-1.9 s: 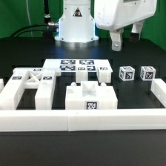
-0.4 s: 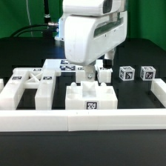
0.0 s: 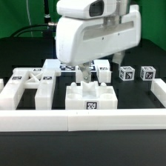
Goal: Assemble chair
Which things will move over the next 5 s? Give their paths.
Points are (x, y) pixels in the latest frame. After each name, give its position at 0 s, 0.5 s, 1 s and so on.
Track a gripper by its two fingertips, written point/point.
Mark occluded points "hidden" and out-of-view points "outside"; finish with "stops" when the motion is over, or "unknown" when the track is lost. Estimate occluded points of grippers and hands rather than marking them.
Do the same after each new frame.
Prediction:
white chair seat: (91, 98) (91, 98) (91, 98) (91, 98) (91, 99) (106, 100) (121, 101) (136, 102) (138, 102) stops
gripper: (91, 81)/(113, 73) (92, 85)/(121, 79) (94, 94)/(124, 90) (95, 101)/(123, 98) (106, 100)/(112, 99) (109, 99)/(110, 99) (133, 101)/(134, 101) (153, 103)/(155, 103) (156, 103)/(158, 103) (144, 93)/(165, 90) (122, 70)/(151, 66)

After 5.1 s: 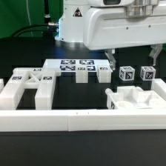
white chair leg: (104, 73) (104, 73) (104, 73) (104, 73) (104, 73) (104, 73) (104, 73) (104, 73) (105, 73) (106, 65) (109, 64)
gripper: (118, 69)/(147, 66) (119, 69)/(148, 66) (102, 65)/(128, 63) (100, 64)/(126, 62) (91, 64)/(116, 62) (90, 69)/(115, 68) (90, 72)/(115, 71) (91, 74)/(115, 73) (99, 74)/(109, 74) (99, 65)/(111, 63) (100, 66)/(112, 63)

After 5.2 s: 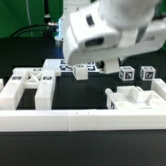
white chair seat: (138, 102) (138, 102) (138, 102) (138, 102) (138, 102) (138, 102) (138, 102) (139, 102) (138, 102) (135, 102) (134, 101)
white chair leg: (110, 65) (113, 61) (119, 57) (132, 62) (151, 65) (156, 73) (159, 77) (164, 79) (162, 81) (160, 83) (158, 85)
gripper: (103, 65)/(115, 63) (103, 63)/(116, 61) (112, 53)/(126, 52) (124, 55)/(138, 55) (144, 58)/(157, 57) (148, 64)/(162, 64) (153, 69)/outside (158, 70)/outside (156, 72)/outside (152, 76)/(165, 76) (151, 78)/(164, 77)

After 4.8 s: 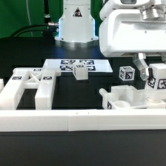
white chair seat: (134, 101) (134, 101) (134, 101) (134, 101) (134, 101) (134, 101) (134, 101) (136, 101) (142, 99) stops
white chair leg: (158, 85) (157, 85) (157, 85) (157, 85) (157, 85) (157, 85) (158, 84) (159, 84) (165, 84) stops
gripper: (151, 78)/(164, 77) (144, 78)/outside (142, 53)/outside (141, 60)/outside (144, 69)/outside (142, 76)/outside (152, 74)/(165, 72) (152, 74)/outside (160, 72)/outside (162, 72)/outside (155, 70)/outside

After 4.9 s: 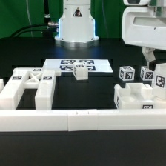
gripper: (155, 70)/outside (152, 71)/outside (150, 74)/outside (153, 76)/outside (161, 75)/outside (160, 74)/outside (158, 74)/outside (159, 73)/outside (159, 73)/outside (151, 72)/outside (149, 74)/outside

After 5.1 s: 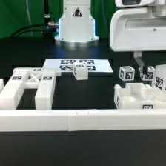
gripper: (149, 74)/outside (151, 75)/outside (158, 76)/outside (159, 75)/outside (158, 75)/outside (161, 74)/outside (155, 72)/outside (150, 74)/outside (148, 76)/outside (149, 77)/outside (157, 77)/outside

